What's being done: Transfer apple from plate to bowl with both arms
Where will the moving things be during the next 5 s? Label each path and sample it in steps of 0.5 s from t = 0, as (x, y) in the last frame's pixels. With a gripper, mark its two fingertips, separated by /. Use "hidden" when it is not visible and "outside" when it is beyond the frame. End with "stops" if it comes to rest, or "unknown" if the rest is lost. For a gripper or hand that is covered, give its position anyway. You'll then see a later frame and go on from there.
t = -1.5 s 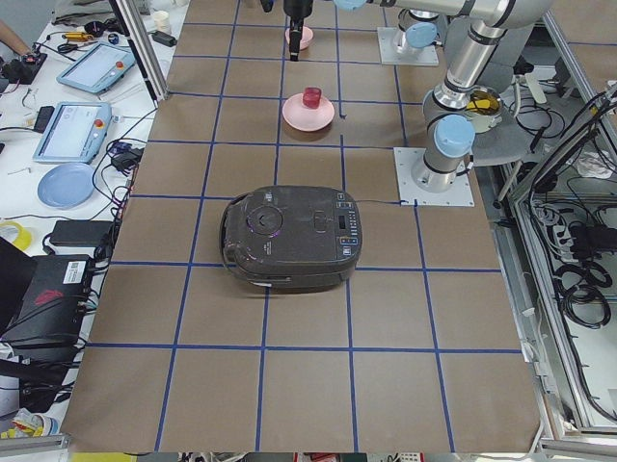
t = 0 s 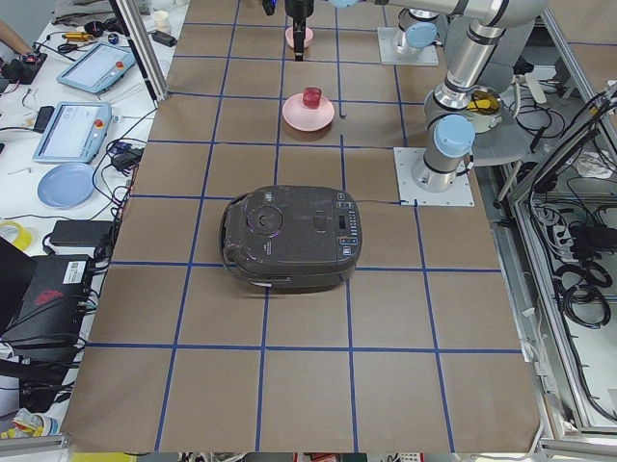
red apple: (311, 97) (311, 97) (311, 97) (311, 97) (305, 93) (299, 90) (293, 86) (288, 84) (284, 82) (288, 76) (296, 69)
small pink bowl: (299, 38) (299, 38) (299, 38) (299, 38) (297, 36) (295, 33) (294, 35) (298, 49) (302, 63) (303, 68) (303, 69)
right gripper (near arm): (299, 61)/(299, 57) (297, 62)/(297, 55) (300, 76)/(300, 64) (311, 101)/(310, 90) (306, 100)/(305, 89) (301, 98)/(299, 87) (296, 96)/(294, 85) (291, 95)/(289, 84) (286, 94)/(285, 82) (291, 87)/(289, 76) (300, 77)/(295, 67)
left gripper (far arm): outside outside (296, 33)/(296, 27) (293, 36)/(293, 32) (292, 34)/(292, 29) (291, 30)/(291, 26) (291, 31)/(291, 27) (296, 45)/(296, 41) (300, 59)/(300, 55) (302, 57)/(302, 52) (302, 49)/(302, 43)

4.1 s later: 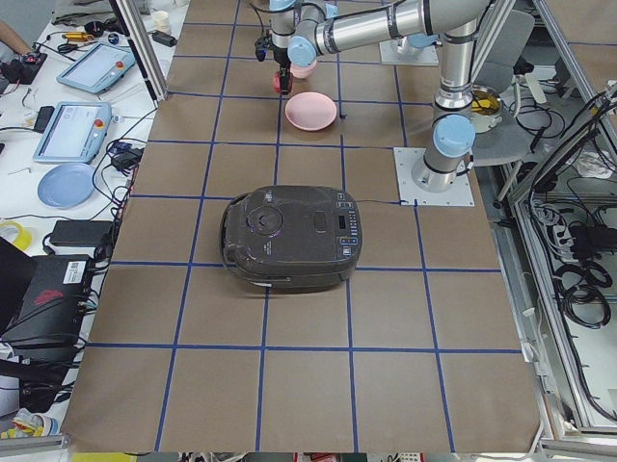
red apple: (282, 82) (290, 74) (298, 66) (304, 62) (304, 65) stops
right gripper (near arm): (284, 93)/(283, 82) (293, 84)/(290, 73) (303, 75)/(297, 65) (309, 67)/(302, 59) (305, 67)/(301, 58) (301, 66)/(299, 57) (298, 61)/(297, 52) (296, 54)/(295, 46) (294, 51)/(294, 43) (293, 56)/(293, 49) (293, 58)/(293, 51)
left gripper (far arm): (302, 63)/(302, 59) (302, 55)/(302, 50) (302, 47)/(302, 41) (302, 40)/(302, 34) outside outside outside outside outside outside outside

